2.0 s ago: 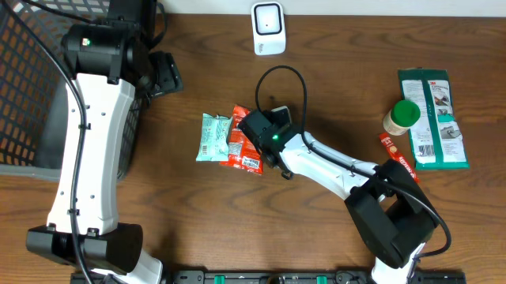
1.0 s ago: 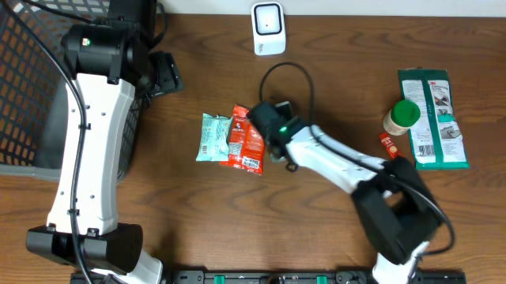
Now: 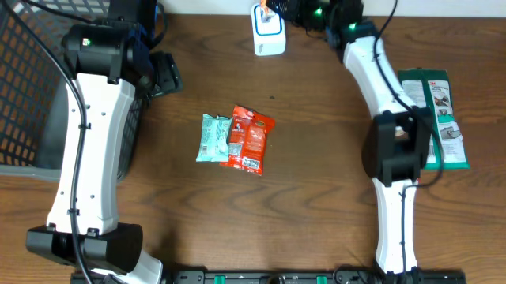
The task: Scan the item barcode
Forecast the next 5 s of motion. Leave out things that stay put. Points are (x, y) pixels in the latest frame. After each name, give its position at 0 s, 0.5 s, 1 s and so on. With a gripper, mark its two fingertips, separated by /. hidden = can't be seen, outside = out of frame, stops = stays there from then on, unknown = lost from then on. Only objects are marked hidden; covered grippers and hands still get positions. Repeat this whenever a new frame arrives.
small orange and white packet: (265, 9) (266, 9) (278, 18) (333, 62) (388, 105) (430, 140) (420, 141) (414, 141) stops
robot's left gripper: (129, 94)/(167, 82) (129, 94)/(167, 82) (129, 94)/(167, 82) (129, 94)/(167, 82) (129, 94)/(167, 82) (129, 94)/(167, 82) (129, 94)/(167, 82) (129, 94)/(167, 82) (134, 92)/(172, 80) (202, 128)/(204, 128) (231, 139)/(232, 138)
robot's right gripper: (269, 3)/(269, 3) (271, 17)/(271, 17) (271, 12)/(271, 12) (339, 23)/(339, 23) (408, 103)/(408, 103) (426, 126)/(450, 130) (353, 92)/(377, 95) (258, 130)/(275, 129) (263, 134)/(280, 135) (265, 133)/(283, 135) (265, 138)/(281, 140)

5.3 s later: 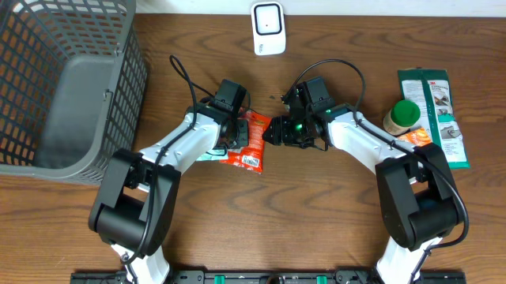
red snack bag: (248, 140) (248, 139) (256, 138) (262, 120) (260, 88) (258, 57) (264, 12) (260, 8) (261, 12) (263, 13) hidden
robot's left gripper: (235, 140)/(236, 140) (236, 139)/(237, 139) (233, 142)/(236, 142) (185, 105)/(211, 100) (152, 106)/(184, 94) stops
robot's right gripper: (264, 137)/(279, 139) (249, 138)/(259, 141) (256, 139)/(257, 140) (284, 119)/(285, 119) (291, 91)/(292, 90) (266, 50)/(267, 49) outside (253, 5)/(253, 4) (253, 15)/(254, 14) (257, 2)/(258, 1) (341, 34)/(343, 33)

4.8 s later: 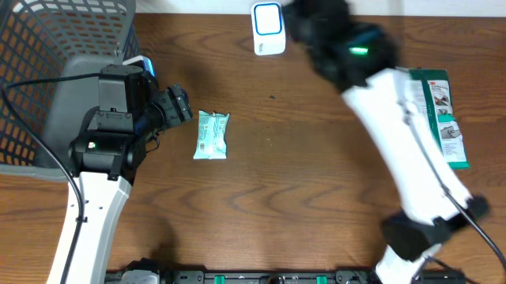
light teal packet: (211, 136) (211, 136) (211, 136) (211, 136) (211, 136) (218, 135) (236, 132) (242, 125) (242, 122) (241, 124) (239, 127)
robot's left gripper: (151, 106)/(184, 94) (151, 106)/(184, 94) (152, 106)/(184, 94) (154, 118)/(186, 106) (188, 133)/(189, 133) (194, 142)/(195, 141) (222, 145)/(223, 145) (221, 131)/(223, 131) (207, 121)/(210, 120) (217, 120)/(220, 119) (217, 123)/(219, 122)
robot's right gripper: outside (355, 96)/(356, 96) (344, 121)/(375, 118) (307, 115)/(324, 113) (322, 133)/(326, 133) (309, 131)/(316, 131) (277, 139)/(286, 138) (256, 108)/(271, 102) (243, 98)/(257, 89) (243, 125)/(251, 121) (237, 124)/(247, 122)

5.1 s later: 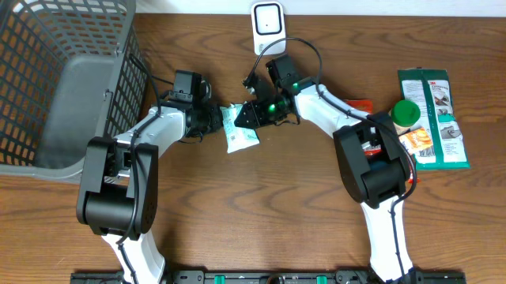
light teal packet: (239, 128) (244, 130) (248, 131) (250, 131) (250, 131) (250, 119) (252, 79) (248, 27) (244, 35) hidden hidden
robot's left gripper: (217, 123)/(219, 122) (205, 104)/(212, 102) (197, 107)/(205, 105) (228, 128)/(235, 127) (231, 127)/(238, 126) (204, 97)/(225, 94) (148, 104)/(176, 92) stops
robot's right gripper: (236, 124)/(244, 123) (245, 118)/(245, 118) (253, 114)/(266, 109) (252, 127)/(260, 126) (251, 127)/(251, 127) (251, 123)/(251, 123) (260, 85)/(260, 85) (256, 22)/(256, 22) (265, 17)/(265, 17) (238, 52)/(245, 37) (212, 69)/(243, 51)

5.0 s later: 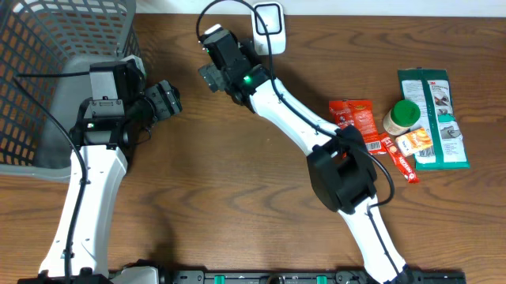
light teal packet: hidden (240, 61) hidden (263, 116) (263, 116) (263, 116) (259, 113) (252, 107) (251, 117) (251, 131) (251, 133)
robot's right gripper: (212, 69)/(243, 51) (238, 70)/(260, 63) (241, 86)/(256, 81) (259, 130)/(280, 120) (242, 116)/(262, 105) (252, 118)/(262, 112) (256, 114)/(256, 114) (246, 107)/(246, 107) (258, 113)/(258, 113) (252, 123)/(260, 122) (243, 113)/(271, 109)

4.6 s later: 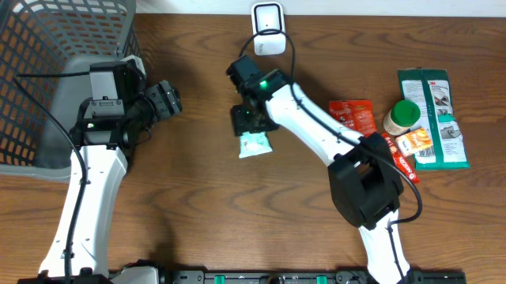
robot's left gripper: (147, 104)/(176, 92) (147, 104)/(176, 92) (151, 101)/(185, 86) (241, 135)/(243, 135) (241, 141)/(242, 140) (241, 141)/(242, 140) (235, 139)/(237, 139) (246, 158)/(248, 158) (235, 149)/(236, 149) stops
robot's right gripper: (238, 129)/(260, 126) (248, 108)/(274, 102) (245, 103)/(268, 98) (250, 113)/(268, 110) (249, 121)/(259, 120) (248, 124)/(253, 125) (249, 127)/(253, 127) (244, 125)/(254, 127) (239, 117)/(252, 116) (237, 111)/(252, 108) (238, 123)/(248, 122)

